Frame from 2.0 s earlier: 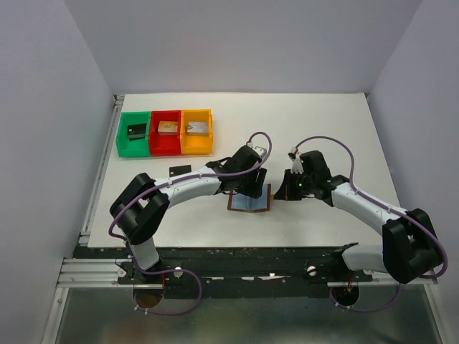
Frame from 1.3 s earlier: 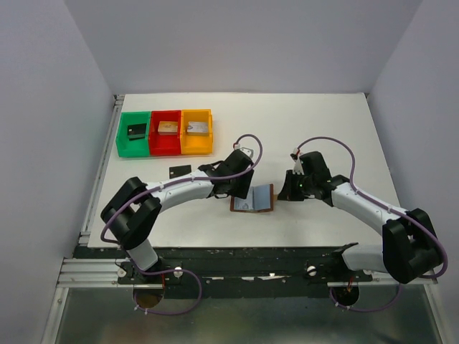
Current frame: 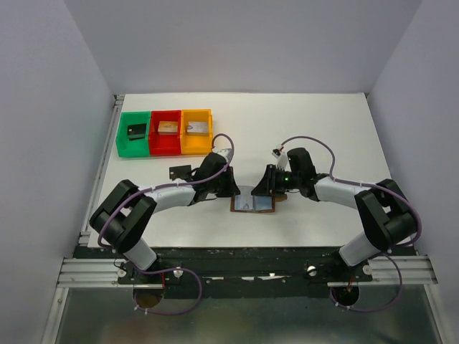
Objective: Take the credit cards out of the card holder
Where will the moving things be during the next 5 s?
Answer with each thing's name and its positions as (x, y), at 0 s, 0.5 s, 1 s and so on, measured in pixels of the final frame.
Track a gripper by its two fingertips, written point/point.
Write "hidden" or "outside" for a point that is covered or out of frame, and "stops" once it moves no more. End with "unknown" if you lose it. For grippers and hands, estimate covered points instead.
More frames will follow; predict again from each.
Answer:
robot's right gripper: (252, 193)/(255, 194) (252, 198)/(255, 199) (253, 196)/(257, 197) (246, 195)/(251, 196) (247, 199)/(253, 200) (248, 199)/(254, 201) (248, 200)/(253, 201) (249, 200)/(254, 201) (248, 199)/(252, 201) stops

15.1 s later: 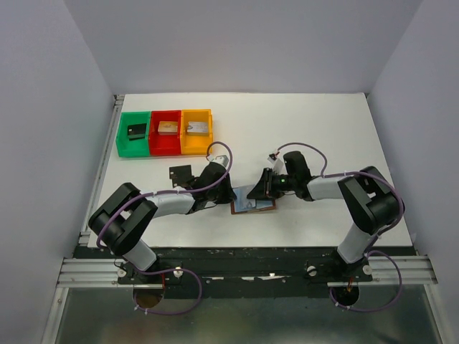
silver credit card: (247, 197) (251, 195) (255, 194) (263, 192) (272, 185) (264, 197) (259, 205) (259, 206) (259, 206) (254, 198) (243, 177)
robot's left gripper: (236, 197)/(236, 197) (236, 197)/(236, 197) (235, 197)/(235, 197) (235, 197)/(235, 197) (232, 178)/(250, 179) (235, 169)/(242, 181) (247, 192)/(246, 200) (248, 195)/(247, 204) (245, 188)/(245, 199) (251, 198)/(250, 202) (236, 175)/(236, 175)
robot's right gripper: (248, 196)/(250, 197) (251, 194)/(252, 194) (255, 193)/(255, 193) (265, 191)/(265, 191) (276, 181)/(276, 181) (261, 199)/(261, 199) (260, 206)/(260, 206) (259, 206)/(259, 206) (258, 207)/(258, 207) (258, 206)/(258, 206) (261, 192)/(267, 186)

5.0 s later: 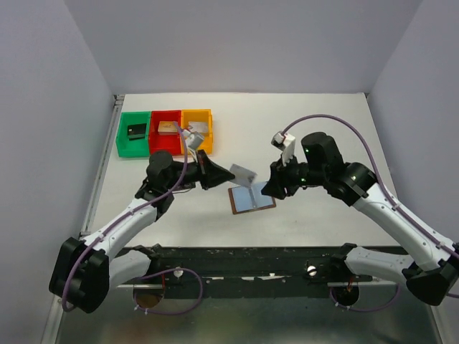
silver credit card: (242, 176) (222, 168) (219, 166) (221, 165) (223, 164) (224, 165) (224, 166) (224, 166) (224, 166) hidden hidden
robot's left gripper: (235, 174)/(235, 174) (217, 163)/(217, 163) (218, 163)/(218, 163) (218, 160)/(220, 159) (215, 164)/(220, 161) (207, 163)/(212, 159) (207, 163)/(227, 159) (209, 187)/(226, 183) (214, 187)/(229, 185) (239, 184)/(249, 186) (249, 192)/(258, 195)
robot's right gripper: (262, 191)/(268, 185) (266, 189)/(274, 185) (265, 189)/(273, 186) (264, 191)/(272, 187) (264, 191)/(272, 188) (268, 189)/(277, 186) (278, 191)/(292, 190) (277, 193)/(288, 193) (280, 192)/(281, 192) (279, 193)/(279, 193) (274, 192)/(274, 192)

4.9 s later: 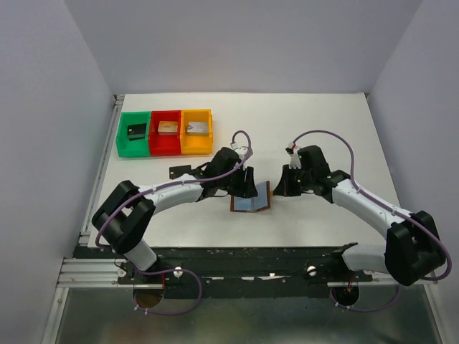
robot's left gripper: (248, 191)/(257, 194) (251, 194)/(261, 197) (253, 195)/(262, 198) (253, 193)/(264, 196) (254, 193)/(262, 195) (247, 191)/(257, 194) (241, 191)/(254, 194) (249, 191)/(262, 196) (259, 195)/(271, 201) (261, 194)/(273, 200) (241, 183)/(253, 186)
robot's right gripper: (275, 192)/(275, 192) (271, 192)/(271, 192) (270, 191)/(270, 191) (270, 191)/(270, 191) (270, 191)/(270, 191) (270, 191)/(270, 191) (270, 191)/(270, 191) (270, 191)/(270, 191) (278, 194)/(278, 194) (282, 197)/(293, 198) (280, 183)/(288, 183)

